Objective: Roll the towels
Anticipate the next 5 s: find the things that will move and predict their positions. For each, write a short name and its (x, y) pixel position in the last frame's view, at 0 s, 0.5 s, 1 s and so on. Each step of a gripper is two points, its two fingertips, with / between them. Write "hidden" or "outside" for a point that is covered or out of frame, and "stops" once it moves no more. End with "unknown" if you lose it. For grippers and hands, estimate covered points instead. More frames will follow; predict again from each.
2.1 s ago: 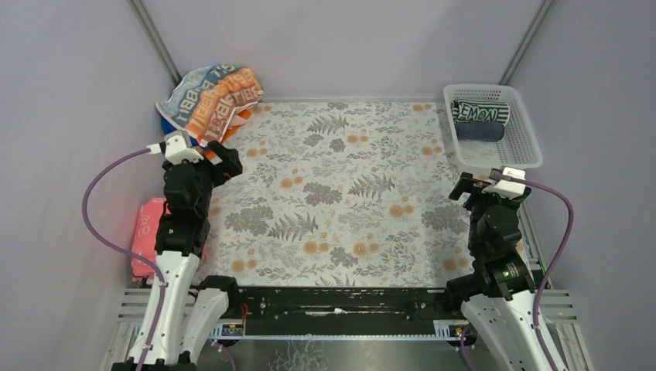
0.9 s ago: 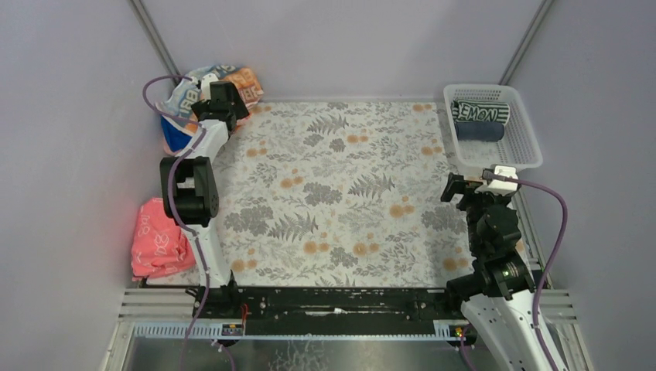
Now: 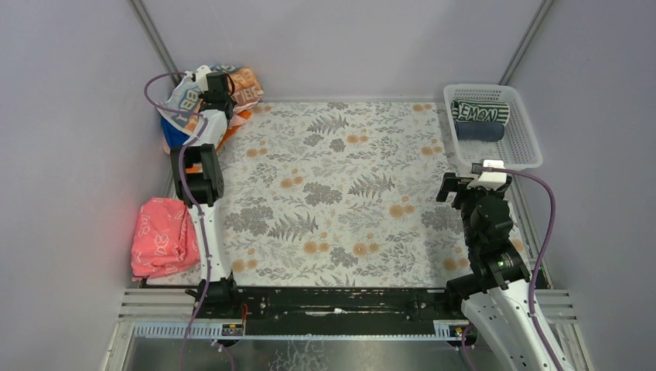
orange and blue RABBIT towel: (210, 101) (251, 121) (340, 164) (367, 191) (349, 205) (347, 206) (347, 206) (347, 206) (346, 197) (345, 184) (345, 184)
robot's left gripper: (214, 105)/(215, 104) (223, 71)/(224, 70) (342, 95)/(344, 95) (295, 164)/(307, 165) (282, 207)/(305, 208) (289, 225)/(308, 232) (291, 223)/(301, 229) (295, 224)/(296, 224) (294, 220)/(295, 221) (261, 185)/(263, 185) (235, 162)/(237, 162)
robot's right gripper: (445, 174)/(480, 176) (444, 174)/(479, 176) (444, 174)/(479, 175) (422, 177)/(453, 173) (400, 196)/(426, 195) (394, 212)/(415, 217) (392, 217)/(409, 222) (391, 222)/(404, 226) (391, 221)/(393, 222) (417, 170)/(417, 170) (433, 165)/(433, 165)

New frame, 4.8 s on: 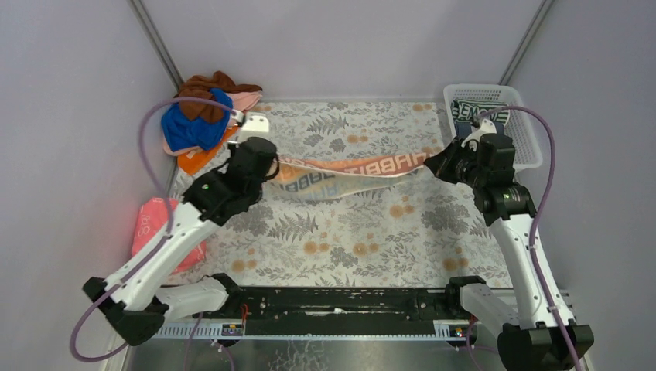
orange and blue RABBIT towel: (343, 175) (347, 203) (348, 198) (352, 189) (352, 198) (351, 203) stops
robot's left gripper: (246, 159)/(247, 159) (237, 172)/(239, 172) (260, 172)/(262, 172) (273, 158)/(274, 159) (267, 177)/(268, 177) (267, 207)/(268, 207) (264, 218)/(272, 217) (259, 224)/(276, 215) (260, 221)/(268, 214) (269, 223)/(276, 217) (271, 216)/(276, 212)
robot's right gripper: (427, 161)/(427, 161) (435, 175)/(435, 175) (424, 171)/(424, 171) (424, 162)/(424, 162) (423, 182)/(423, 182) (424, 199)/(424, 199) (423, 209)/(423, 209) stops

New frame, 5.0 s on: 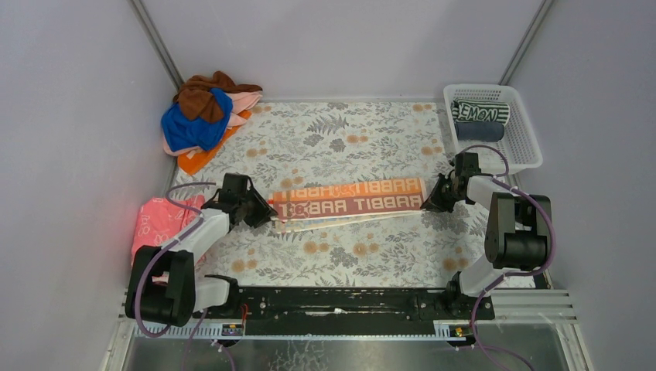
robot's left gripper: (271, 217)/(276, 212) (274, 215)/(276, 213) (272, 211)/(273, 211) (274, 230)/(275, 229) (274, 230)/(276, 228) (265, 231)/(275, 221) (265, 208)/(276, 198) (272, 203)/(276, 199) (266, 201)/(276, 191) (253, 191)/(270, 180) (241, 190)/(263, 181)
robot's right gripper: (423, 207)/(423, 207) (423, 207)/(423, 207) (427, 202)/(427, 202) (427, 208)/(427, 208) (426, 206)/(428, 207) (427, 193)/(440, 201) (419, 176)/(432, 183) (406, 176)/(416, 184) (411, 176)/(422, 183) (412, 184)/(426, 187) (411, 196)/(424, 197)

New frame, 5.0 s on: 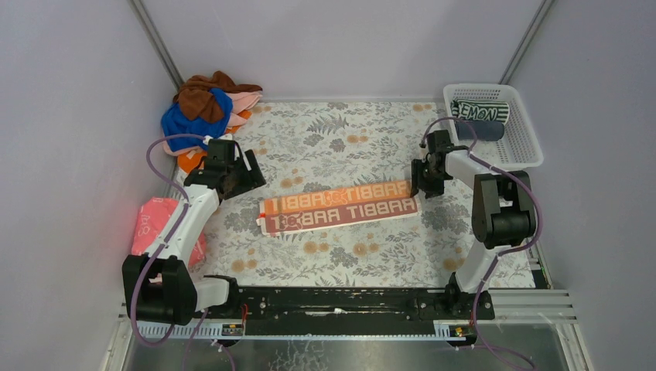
orange and blue RABBIT towel: (340, 207) (341, 207) (341, 207) (347, 206) (353, 205) (341, 208) (335, 207) stops
robot's left gripper: (241, 189)/(263, 181) (236, 190)/(260, 181) (235, 189)/(259, 181) (236, 190)/(260, 181) (238, 190)/(262, 182) (244, 195)/(268, 186) (248, 197)/(271, 188) (250, 198)/(272, 190) (263, 208)/(281, 200) (287, 219)/(293, 215) (292, 220)/(294, 218)
robot's right gripper: (412, 195)/(425, 196) (414, 198)/(422, 198) (415, 199)/(415, 199) (437, 196)/(437, 196) (403, 187)/(403, 187) (347, 194)/(347, 194) (325, 191)/(325, 191) (312, 195)/(312, 195) (305, 198)/(305, 198) (303, 200)/(303, 200) (302, 204)/(302, 204)

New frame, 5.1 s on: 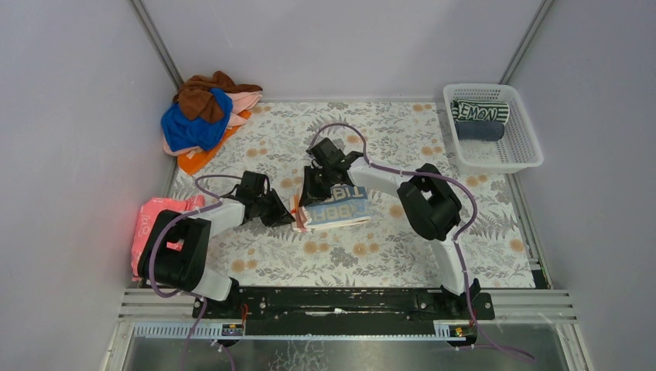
robot's left gripper: (292, 220)/(294, 218) (288, 218)/(291, 215) (287, 202)/(299, 195) (302, 215)/(309, 212) (292, 222)/(301, 215) (296, 194)/(306, 187) (292, 201)/(299, 193) (318, 175)/(333, 168) (310, 166)/(327, 161) (309, 191)/(317, 188) (312, 172)/(326, 169)
robot's right gripper: (300, 205)/(301, 205) (297, 205)/(307, 206) (343, 197)/(354, 198) (349, 201)/(358, 203) (355, 212)/(363, 215) (343, 177)/(349, 181) (352, 188)/(357, 193) (350, 216)/(357, 220) (354, 207)/(363, 206) (357, 225)/(362, 224) (341, 240)/(347, 238)

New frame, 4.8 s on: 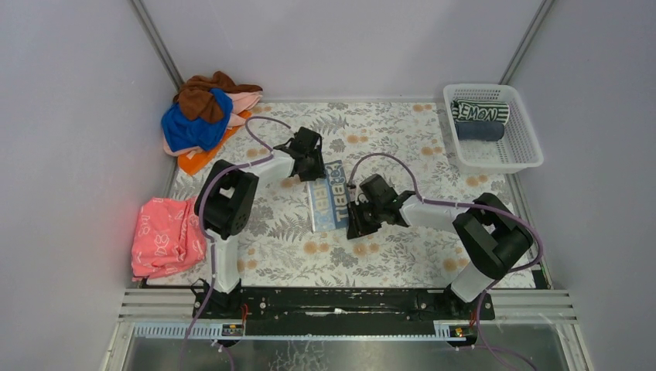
robot's left gripper: (312, 177)/(321, 175) (305, 169)/(324, 166) (292, 209)/(311, 203) (285, 219)/(306, 211) (280, 230)/(304, 214) (285, 237)/(305, 220) (289, 236)/(304, 223) (293, 235)/(302, 226) stops
robot's right gripper: (348, 236)/(353, 235) (346, 228)/(353, 225) (345, 208)/(352, 206) (331, 227)/(338, 224) (324, 221)/(336, 211) (322, 233)/(329, 219) (323, 241)/(328, 228) (320, 243)/(326, 229) (319, 244)/(324, 229) (321, 247)/(324, 235) (322, 238)/(322, 237)

